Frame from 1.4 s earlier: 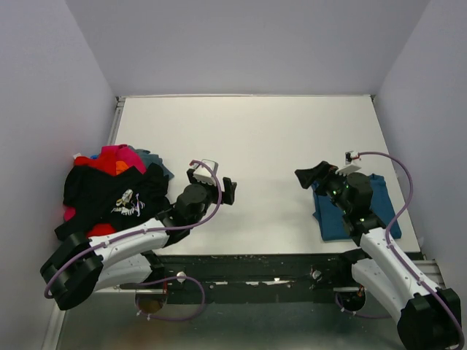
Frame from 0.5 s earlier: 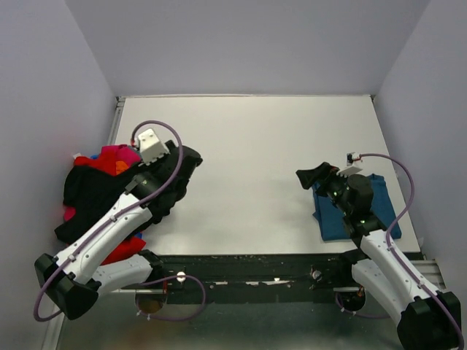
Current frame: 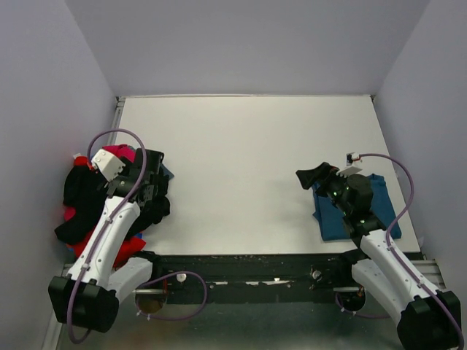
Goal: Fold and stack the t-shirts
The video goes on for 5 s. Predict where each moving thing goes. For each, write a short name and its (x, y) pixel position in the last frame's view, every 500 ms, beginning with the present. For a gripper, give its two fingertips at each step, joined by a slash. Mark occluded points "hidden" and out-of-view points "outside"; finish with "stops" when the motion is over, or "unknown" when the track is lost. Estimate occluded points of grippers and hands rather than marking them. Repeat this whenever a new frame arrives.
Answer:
black t-shirt with floral print: (111, 201) (178, 174) (245, 147) (291, 135) (248, 184) (248, 185) (248, 185) (247, 185) (240, 184) (252, 166) (255, 118)
robot's left gripper: (118, 194)/(130, 177) (125, 178)/(125, 178) (184, 139)/(184, 139) (244, 75)/(244, 75) (189, 158)/(213, 150) (190, 182)/(213, 177) (180, 210)/(201, 202) (179, 216)/(196, 208) (188, 207)/(188, 207) (169, 145)/(169, 145) (130, 73)/(130, 73)
robot's right gripper: (299, 171)/(315, 175) (299, 171)/(315, 176) (299, 171)/(316, 176) (303, 169)/(320, 175) (301, 173)/(317, 177) (290, 182)/(301, 184) (281, 203)/(293, 204) (271, 208)/(280, 207) (275, 192)/(275, 192) (307, 115)/(307, 115) (329, 84)/(329, 84)

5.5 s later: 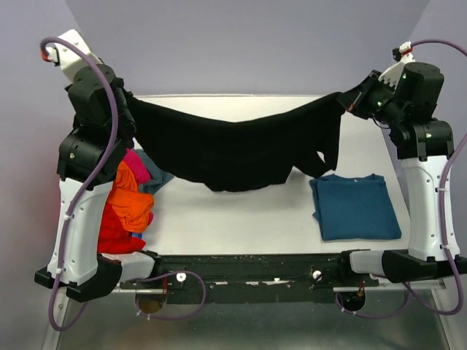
black t-shirt with floral print: (235, 144) (248, 139) (254, 137) (250, 138) stops
robot's left gripper: (101, 78)/(101, 78) (143, 64)/(143, 64) (169, 74)/(191, 66) (214, 126)/(237, 123) (251, 182)/(272, 180) (258, 190)/(274, 182) (264, 189)/(266, 187) (239, 180)/(239, 180) (201, 189)/(221, 180) (238, 184)/(258, 175) (254, 175)/(264, 171)
robot's right gripper: (338, 97)/(338, 97) (312, 103)/(312, 103) (312, 113)/(312, 113) (314, 138)/(326, 145) (318, 149)/(329, 156) (318, 150)/(328, 158) (321, 149)/(332, 157) (322, 150)/(332, 158) (315, 152)/(326, 160) stops

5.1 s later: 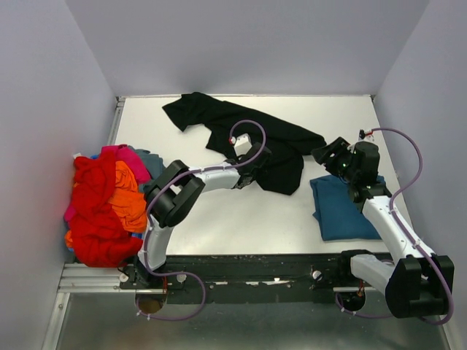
black t-shirt with floral print: (249, 137) (241, 142) (230, 155) (230, 154) (230, 153) (231, 151) (231, 150) (231, 151) (215, 155) (209, 158) (208, 156)
robot's left gripper: (257, 172)/(259, 171) (232, 173)/(232, 173) (219, 157)/(219, 157) (201, 161)/(216, 157) (184, 174)/(195, 171) (185, 176)/(198, 173) (195, 168)/(195, 168) (184, 159)/(184, 159) (137, 145)/(137, 145) (132, 149)/(132, 149) (136, 149)/(136, 149)
robot's right gripper: (314, 151)/(323, 158) (312, 151)/(322, 158) (303, 157)/(313, 164) (291, 159)/(303, 164) (291, 160)/(302, 165) (291, 160)/(302, 165) (291, 160)/(302, 165) (291, 161)/(302, 166) (284, 170)/(296, 174) (281, 183)/(291, 186) (285, 197)/(285, 197)

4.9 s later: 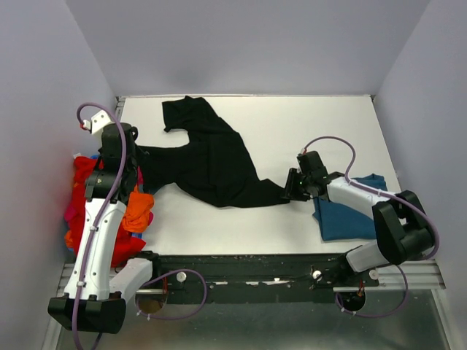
black t-shirt with floral print: (209, 158) (204, 151) (204, 150) (204, 157) (213, 170) (220, 176) (220, 176) (220, 176) (220, 176) (220, 176) (212, 169)
robot's left gripper: (135, 150)/(135, 150) (136, 124)/(136, 124) (94, 81)/(94, 81) (126, 121)/(126, 121) (127, 135)/(127, 135) (132, 158)/(132, 158) (133, 152)/(133, 152) (133, 151)/(133, 151) (132, 151)/(132, 151) (132, 150)/(132, 150) (139, 149)/(139, 149)
robot's right gripper: (282, 196)/(288, 197) (290, 153)/(290, 153) (325, 115)/(325, 115) (311, 145)/(311, 145) (309, 200)/(309, 200) (306, 214)/(306, 215) (300, 207)/(306, 211) (304, 215)/(311, 220) (305, 225)/(310, 229) (302, 227)/(302, 228) (300, 190)/(300, 190)

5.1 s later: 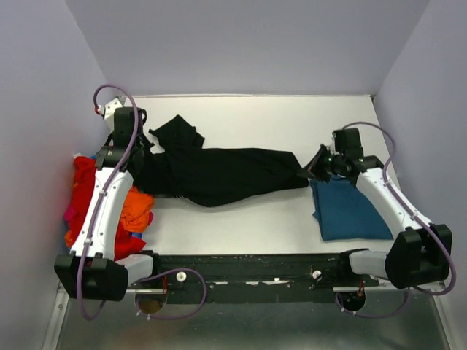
black t-shirt with floral print: (209, 168) (205, 128) (252, 139) (254, 168) (257, 72) (249, 82) (241, 120) (236, 140) (238, 140) (238, 137) (238, 135)
robot's left gripper: (140, 144)/(140, 144) (120, 61)/(120, 61) (40, 60)/(40, 60) (138, 32)/(138, 32) outside (161, 41)/(161, 41) (142, 104)/(142, 104) (152, 147)/(152, 147) (161, 126)/(161, 126) (161, 110)/(161, 110) (163, 101)/(163, 101)
robot's right gripper: (299, 174)/(299, 174) (304, 86)/(304, 86) (394, 92)/(394, 92) (340, 61)/(340, 61) (358, 34)/(358, 34) (337, 74)/(337, 74) (330, 126)/(330, 126) (332, 162)/(332, 162) (323, 164)/(323, 164) (323, 148)/(323, 148) (321, 144)/(321, 144)

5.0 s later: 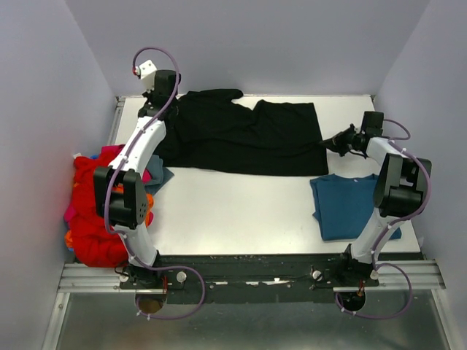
black t-shirt with floral print: (238, 135) (238, 135) (238, 135) (237, 134) (235, 134) (235, 134) (236, 133) (236, 133) (236, 133) (237, 133) (252, 133)
robot's left gripper: (164, 101)/(164, 101) (181, 94)/(181, 94) (182, 92)/(182, 92) (175, 99)/(175, 99) (162, 99)/(162, 99) (155, 98)/(155, 98) (160, 96)/(160, 96) (162, 93)/(182, 85) (158, 118)/(175, 105) (156, 131)/(173, 116) (168, 144)/(181, 132)
robot's right gripper: (321, 143)/(321, 143) (319, 143)/(319, 143) (319, 141)/(319, 141) (320, 142)/(320, 142) (320, 144)/(320, 144) (321, 142)/(321, 142) (321, 137)/(321, 137) (318, 146)/(321, 154) (321, 162)/(325, 170) (322, 167)/(322, 167) (343, 156)/(343, 156)

